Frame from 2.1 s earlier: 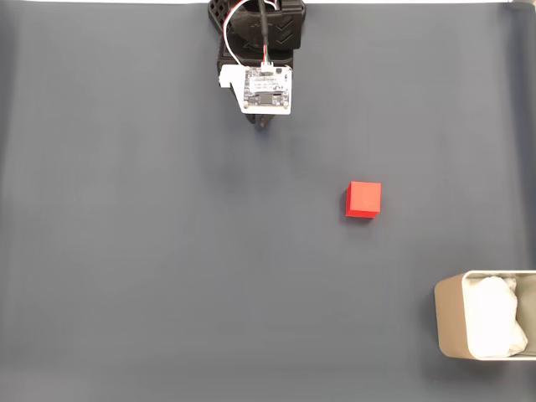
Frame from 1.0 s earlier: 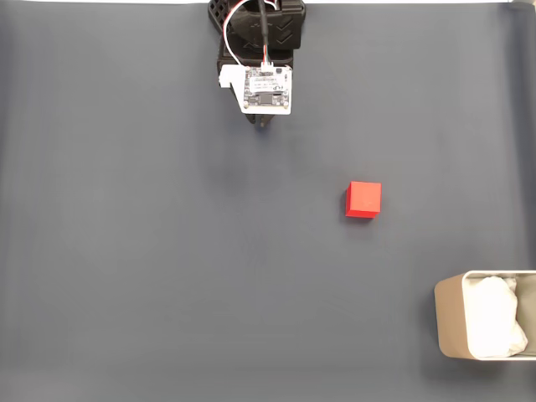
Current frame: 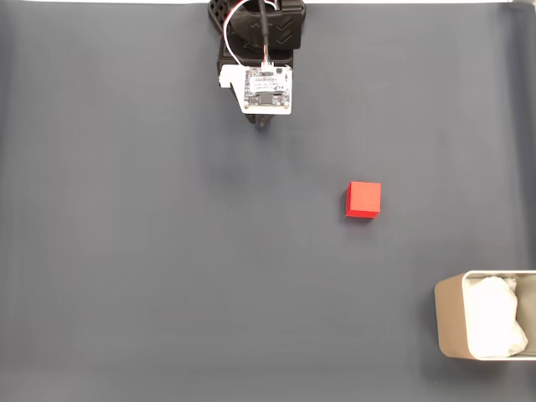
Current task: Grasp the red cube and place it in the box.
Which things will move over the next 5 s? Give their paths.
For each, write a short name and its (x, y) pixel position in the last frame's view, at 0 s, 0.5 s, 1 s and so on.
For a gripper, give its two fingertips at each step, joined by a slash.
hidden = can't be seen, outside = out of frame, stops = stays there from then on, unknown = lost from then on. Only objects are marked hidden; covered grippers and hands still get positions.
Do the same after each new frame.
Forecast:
black robot gripper: (254, 123)/(262, 126) (253, 125)/(260, 128) (254, 149)/(262, 151) (255, 158)/(263, 159) (277, 156)/(288, 155) (313, 150)/(329, 147) (350, 144)/(370, 138) (359, 146)/(392, 133) (358, 149)/(407, 126) (348, 161)/(403, 135) (341, 173)/(398, 148)

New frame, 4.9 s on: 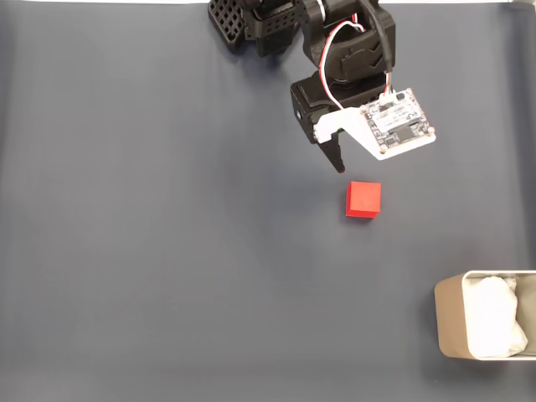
red cube: (363, 199) (363, 199) (363, 199) (363, 199) (363, 199) (363, 199) (364, 199) (369, 200) (376, 200) (386, 197) (390, 195)
black robot gripper: (342, 173)/(399, 147) (338, 176)/(396, 152) (339, 187)/(399, 162) (336, 195)/(396, 171) (337, 200)/(396, 177) (339, 200)/(398, 176) (344, 204)/(402, 180) (353, 210)/(410, 184) (362, 212)/(417, 185) (372, 210)/(416, 184) (377, 207)/(406, 189)

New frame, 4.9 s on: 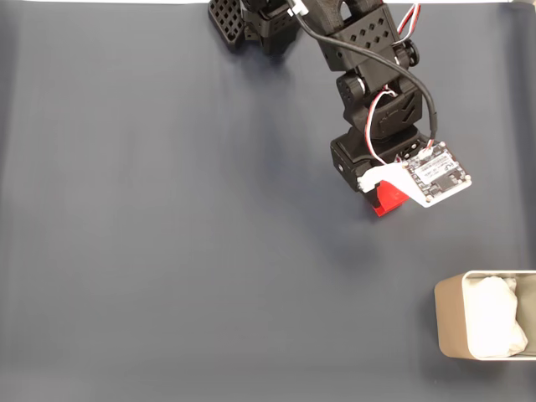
red cube: (390, 195) (390, 195) (390, 196) (389, 196) (388, 197) (399, 200) (429, 205) (456, 215) (473, 243) (491, 270) (507, 291)
black robot gripper: (377, 207)/(406, 188) (376, 207)/(405, 189) (375, 208)/(404, 190) (374, 208)/(403, 190) (372, 208)/(402, 191) (382, 211)/(413, 193) (409, 217)/(443, 196) (434, 227)/(471, 203) (451, 255)/(488, 231) (468, 283)/(506, 258) (484, 305)/(523, 278)

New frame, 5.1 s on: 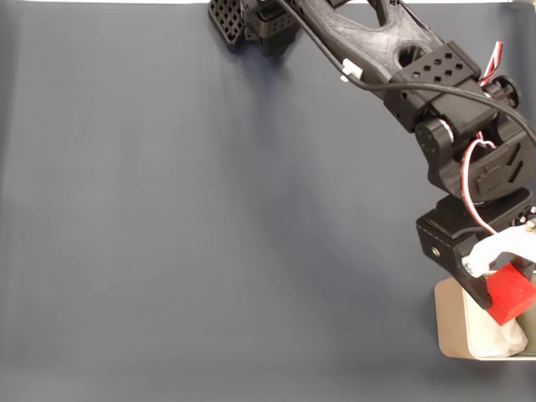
red cube: (510, 294) (516, 306) (520, 305) (520, 303) (506, 308) (485, 317) stops
black robot gripper: (487, 308)/(526, 281) (494, 321)/(533, 293) (498, 319)/(534, 291) (499, 318)/(534, 291) (505, 320)/(534, 290) (516, 326)/(534, 289) (518, 327)/(534, 289) (506, 325)/(531, 305) (443, 321)/(460, 315) (340, 275)/(353, 274) (278, 202)/(288, 201)

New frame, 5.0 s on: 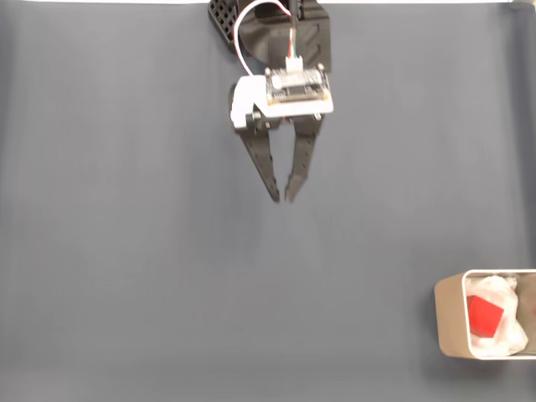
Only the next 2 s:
black robot gripper: (278, 202)/(288, 201) (268, 171)/(276, 171) (260, 135)/(268, 137) (258, 121)/(265, 124) (257, 122)/(270, 125)

